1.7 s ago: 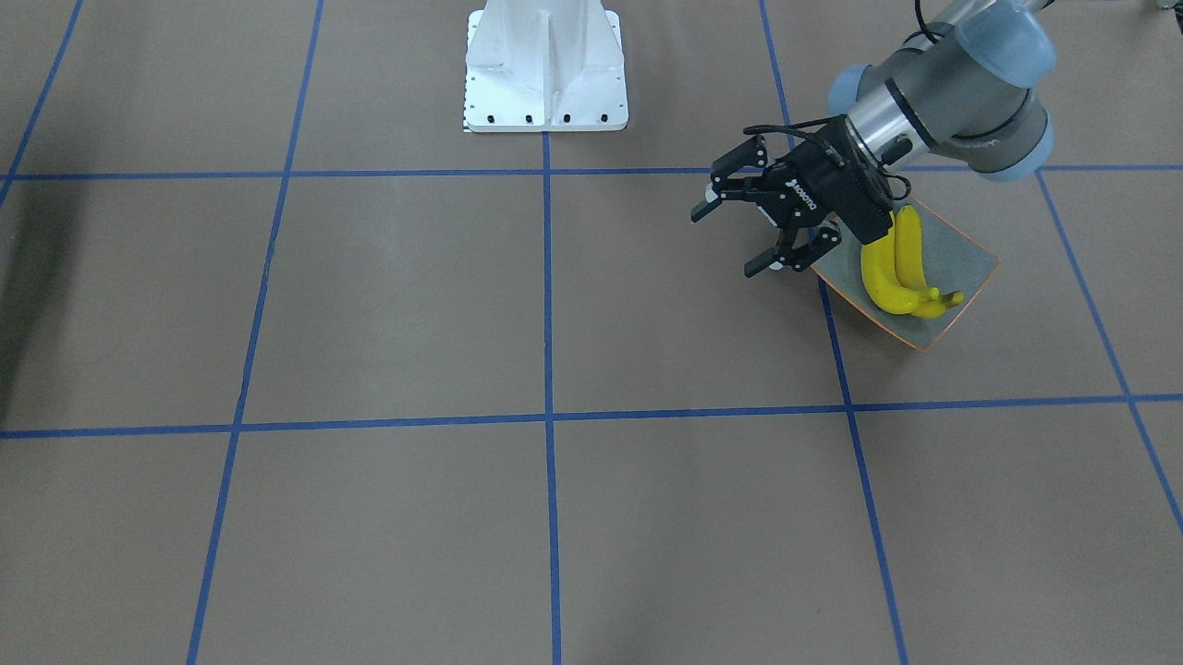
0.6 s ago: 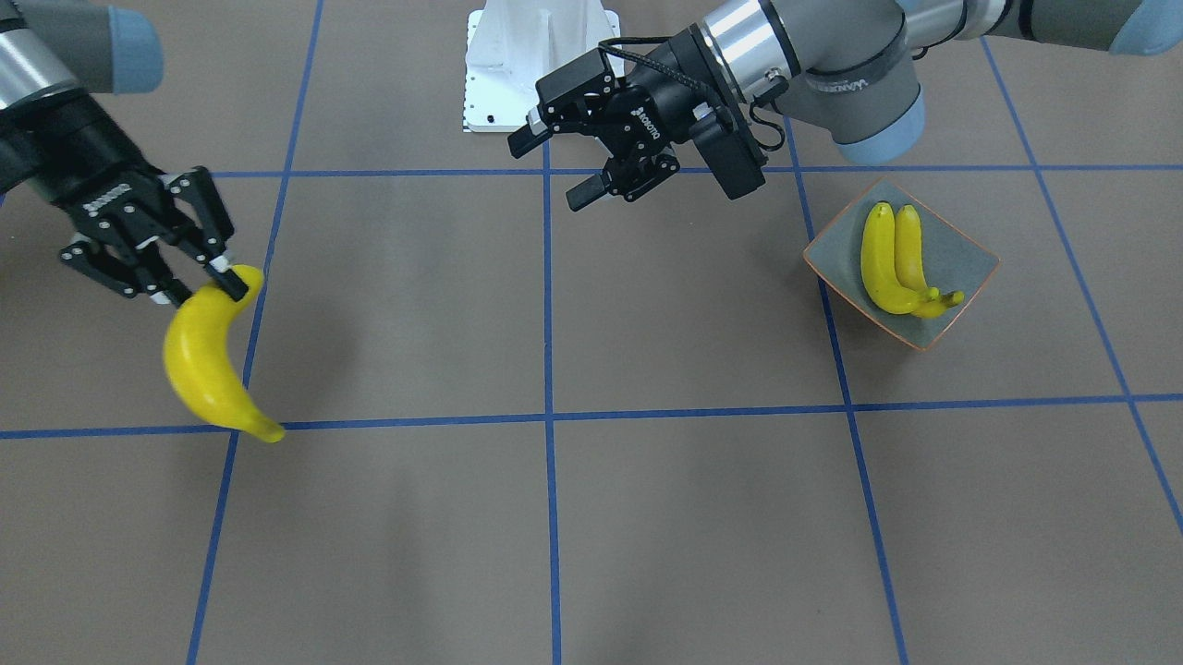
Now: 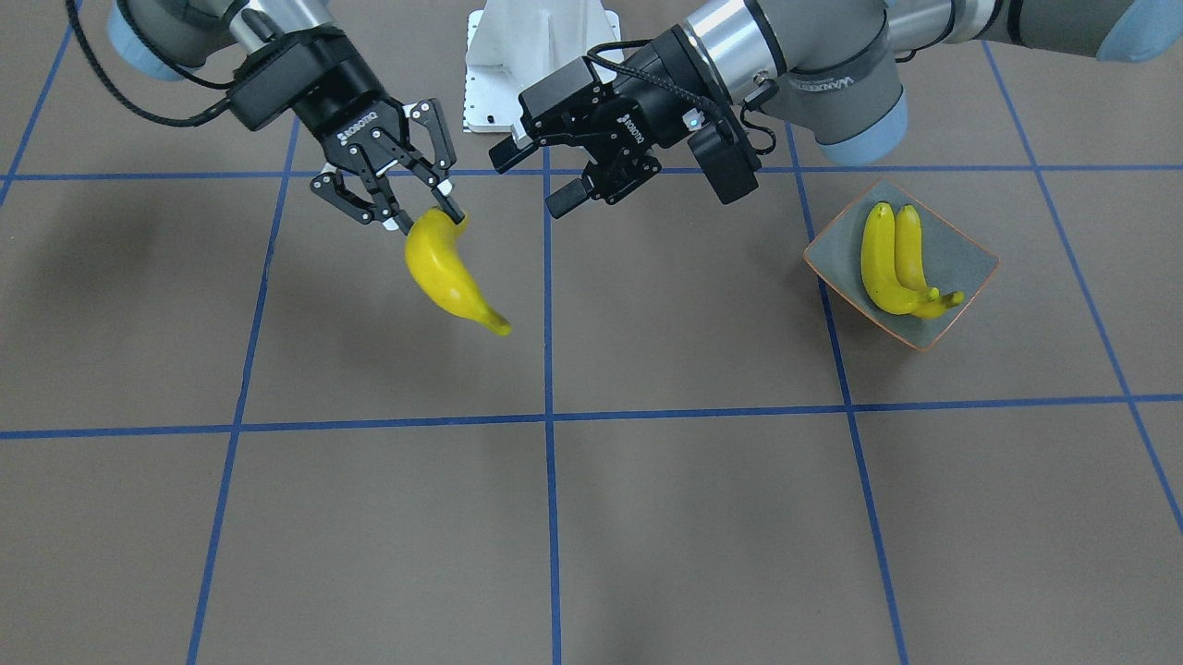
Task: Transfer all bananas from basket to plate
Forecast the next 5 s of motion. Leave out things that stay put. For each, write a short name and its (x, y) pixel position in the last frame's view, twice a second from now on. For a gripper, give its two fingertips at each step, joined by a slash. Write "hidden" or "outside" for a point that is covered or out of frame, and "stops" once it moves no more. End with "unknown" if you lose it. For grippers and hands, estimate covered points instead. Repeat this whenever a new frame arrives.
short yellow banana: (446, 275) (495, 247) (537, 224) (557, 215) (584, 212) (616, 215) (650, 219) (751, 249) (852, 279) (882, 280) (888, 271)
robot's left gripper: (550, 208)/(498, 163) (553, 220)/(506, 180) (553, 233)/(507, 195) (544, 234)/(505, 202) (544, 230)/(524, 212) (552, 232)/(532, 215) (621, 242)/(604, 230) (740, 258)/(723, 251) (826, 291)/(805, 288) (872, 300)/(849, 301) (880, 289)/(855, 292)
robot's right gripper: (457, 226)/(424, 247) (525, 195)/(492, 216) (547, 180)/(514, 200) (562, 172)/(529, 193) (570, 156)/(529, 182) (574, 125)/(499, 178) (468, 202)/(388, 244) (245, 322)/(154, 339) (25, 361)/outside outside outside

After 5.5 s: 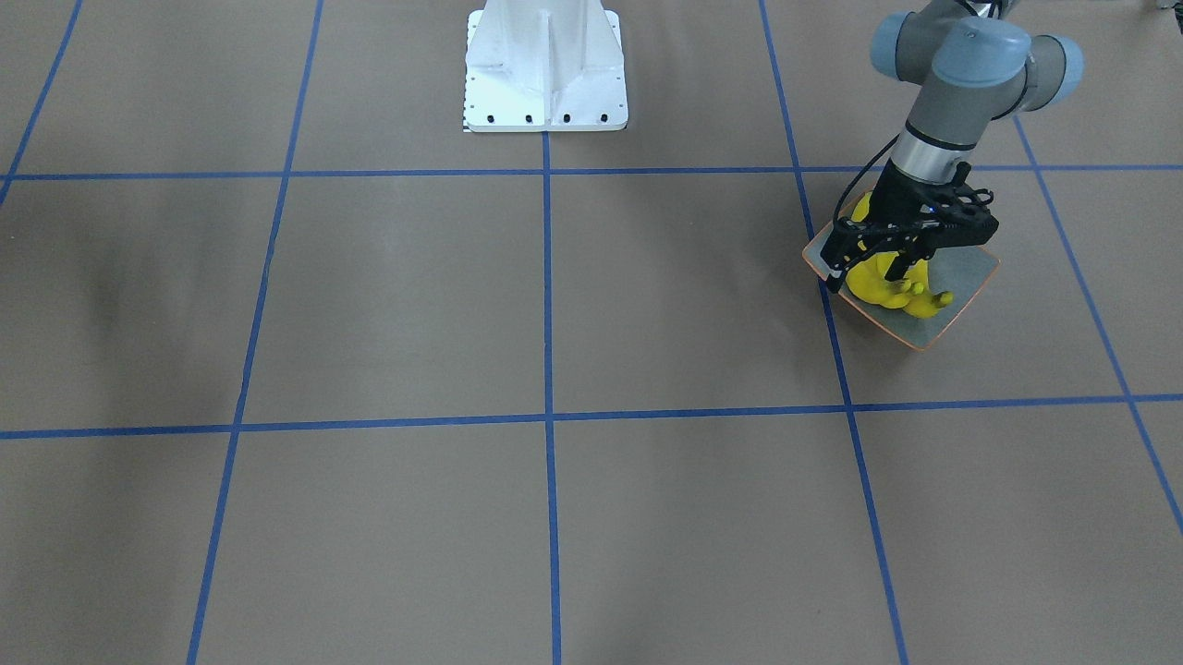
robot's left gripper: (888, 285)/(833, 290) (864, 256)/(806, 250) (841, 238)/(783, 225) (827, 237)/(768, 221) (818, 237)/(759, 218) (813, 236)/(753, 217) (811, 236)/(752, 216) (810, 236)/(751, 217) (807, 236)/(748, 216) (807, 235)/(747, 215) (790, 234)/(730, 212)

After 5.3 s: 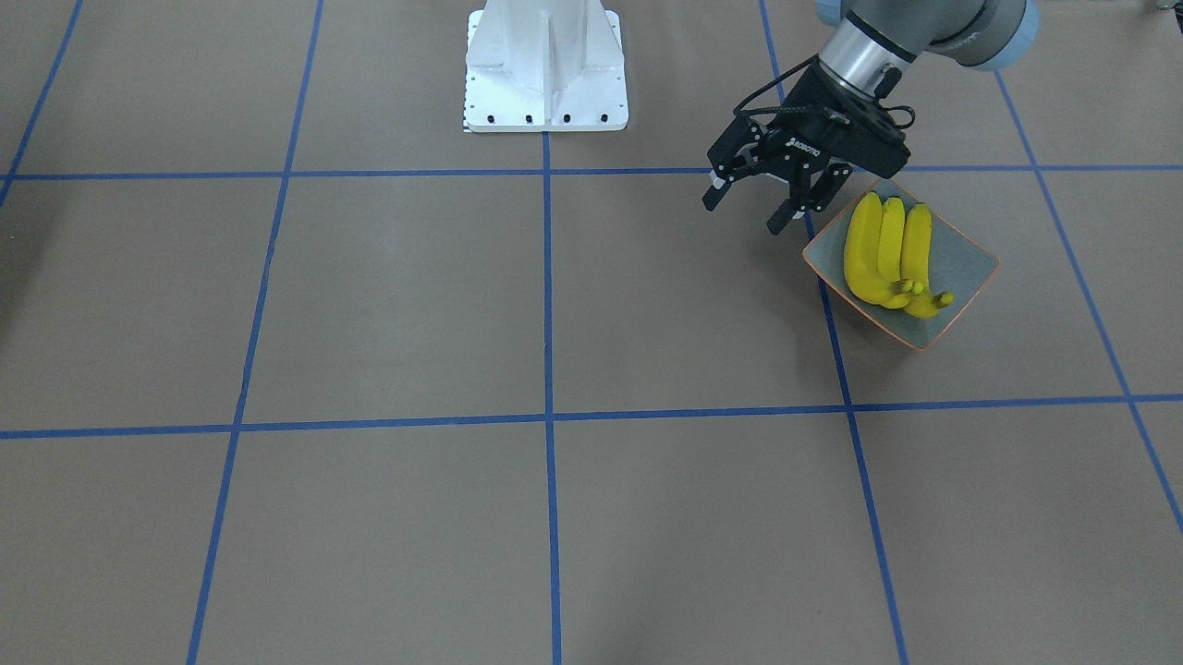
long yellow banana: hidden hidden hidden (159, 279) (298, 212) (418, 155) (444, 140) (470, 126) (504, 133) (542, 155) (589, 179)
robot's left gripper: (770, 231)/(711, 207) (707, 225)/(646, 195) (629, 202)/(566, 161) (538, 127)/(478, 62) (511, 97)/(457, 26) (509, 96)/(455, 25) (507, 94)/(453, 23) (495, 88)/(455, 36) (486, 82)/(464, 53) (503, 95)/(482, 69) (601, 159)/(580, 140)
robot's right gripper: outside outside outside (186, 293)/(163, 294) (350, 193)/(327, 203) (448, 143)/(425, 156) (487, 124)/(463, 139) (497, 118)/(473, 132) (496, 107)/(469, 124) (454, 100)/(397, 140) (314, 208)/(253, 221)

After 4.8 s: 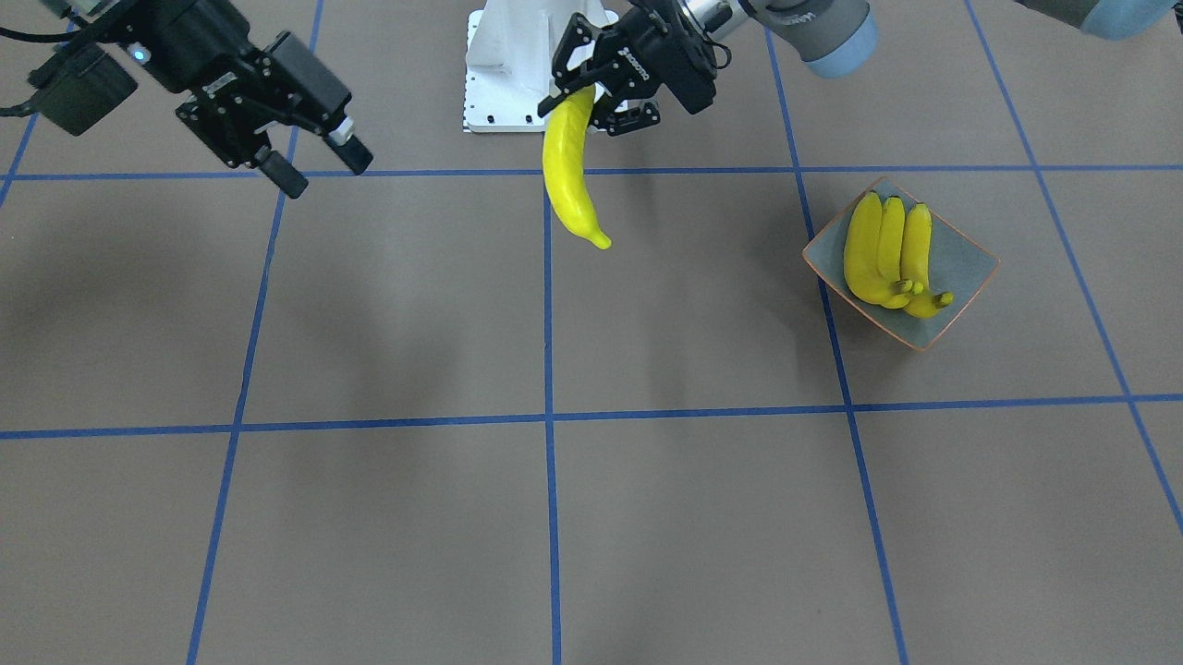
long yellow banana: (567, 170) (653, 195) (748, 221) (844, 246) stops
robot's left gripper: (561, 135)/(540, 113) (681, 198)/(660, 183) (775, 225)/(753, 211) (848, 226)/(826, 214) (860, 217)/(839, 205) (875, 221)/(827, 190) (882, 222)/(829, 188) (995, 248)/(927, 219) (1167, 248)/(1082, 223) outside outside
robot's right gripper: (368, 164)/(309, 189) (196, 282)/(131, 281) (16, 345)/outside outside outside outside outside outside outside outside outside

